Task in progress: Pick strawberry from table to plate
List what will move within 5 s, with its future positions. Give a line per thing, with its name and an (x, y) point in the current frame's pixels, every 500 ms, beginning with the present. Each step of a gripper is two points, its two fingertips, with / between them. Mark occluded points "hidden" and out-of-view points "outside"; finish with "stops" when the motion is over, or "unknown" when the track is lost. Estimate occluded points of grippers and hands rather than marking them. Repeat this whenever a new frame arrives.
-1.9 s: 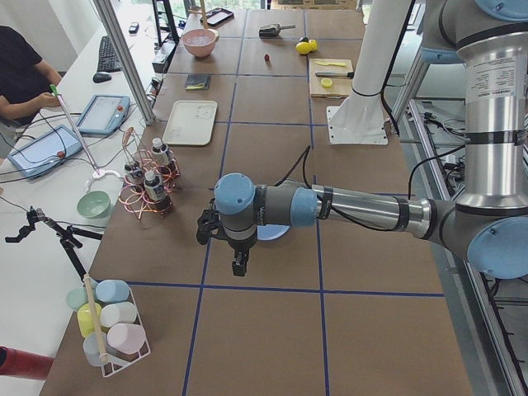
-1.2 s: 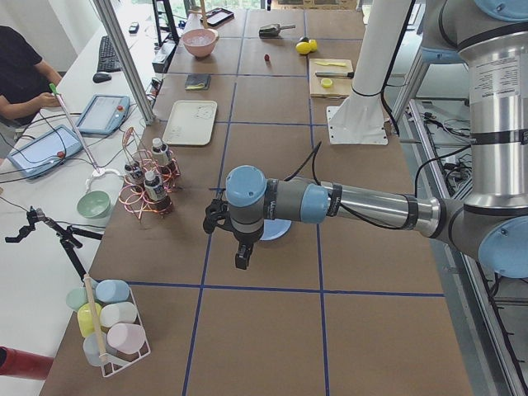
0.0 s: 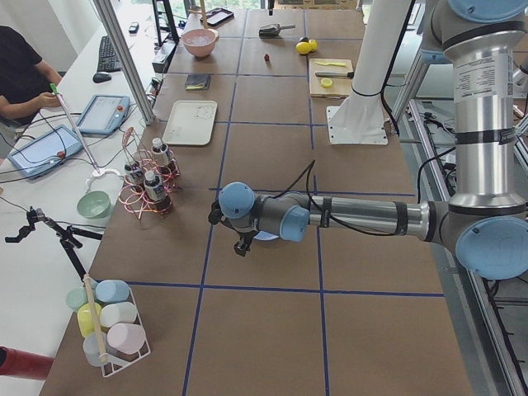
blue plate: (266, 218) (266, 218) (266, 218) (266, 217) (266, 215) (266, 180) (267, 140) (268, 122) stops
robot's left gripper: (247, 249)/(260, 225) (249, 253)/(259, 231) (254, 249)/(263, 228) (255, 245)/(262, 227) (256, 243)/(261, 231) (254, 215)/(254, 214) (257, 158)/(257, 157) (269, 134)/(269, 133) (272, 135)/(272, 134) (272, 136)/(272, 131) (271, 134)/(271, 119)
robot's right gripper: (271, 19)/(270, 13) (272, 21)/(270, 15) (272, 22)/(271, 17) (273, 23)/(271, 17) (272, 22)/(270, 17) (273, 23)/(270, 18) (272, 23)/(270, 18) (272, 23)/(269, 18) (272, 24)/(270, 18) (273, 26)/(271, 21) (273, 42)/(271, 36)

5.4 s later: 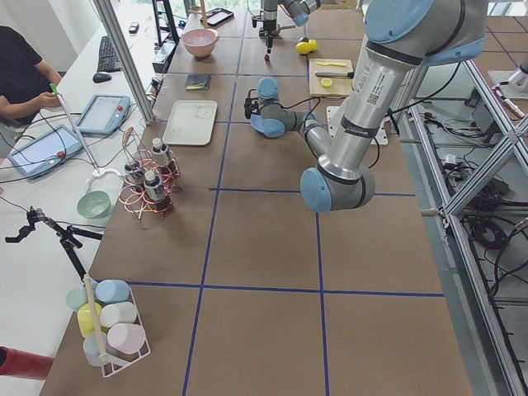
red strawberry: (266, 58) (266, 58) (266, 58) (266, 58) (266, 58) (267, 60) (269, 74) hidden hidden hidden hidden
robot's left gripper: (270, 132)/(271, 117) (270, 132)/(271, 117) (271, 132)/(271, 118) (270, 132)/(270, 118) (270, 132)/(270, 117) (270, 131)/(270, 116) (265, 137)/(266, 122) (260, 153)/(263, 138) (254, 166)/(259, 150) stops
robot's right gripper: (269, 56)/(268, 49) (268, 62)/(267, 55) (268, 63)/(268, 57) (268, 66)/(267, 59) (268, 64)/(267, 61) (267, 63)/(268, 61) (269, 83)/(271, 82) (275, 107)/(277, 105) (271, 121)/(274, 118) (270, 127)/(272, 123) (270, 126)/(272, 123)

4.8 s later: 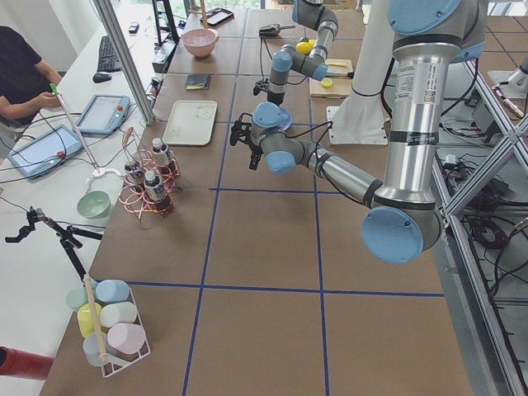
robot's left gripper: (253, 167)/(258, 151) (253, 167)/(258, 151) (253, 167)/(258, 151) (253, 167)/(258, 151) (249, 185)/(257, 170) (219, 235)/(233, 220) (194, 259)/(211, 241) (211, 266)/(225, 240) (223, 280)/(236, 252) (213, 271)/(228, 245) (223, 278)/(235, 250)
robot's right gripper: (270, 127)/(272, 123) (270, 126)/(273, 122) (270, 126)/(273, 122) (268, 125)/(274, 116) (264, 98)/(270, 89) (262, 56)/(265, 49) (265, 24)/(264, 17) (271, 11)/(269, 5) (274, 10)/(273, 5) stops

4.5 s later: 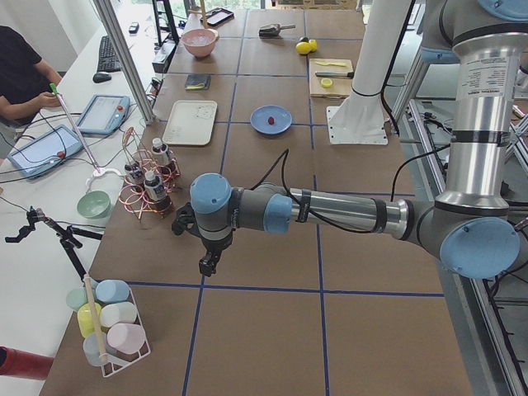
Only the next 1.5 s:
robot's left gripper: (213, 271)/(228, 245) (223, 278)/(235, 250) (223, 282)/(230, 252) (223, 284)/(229, 253)

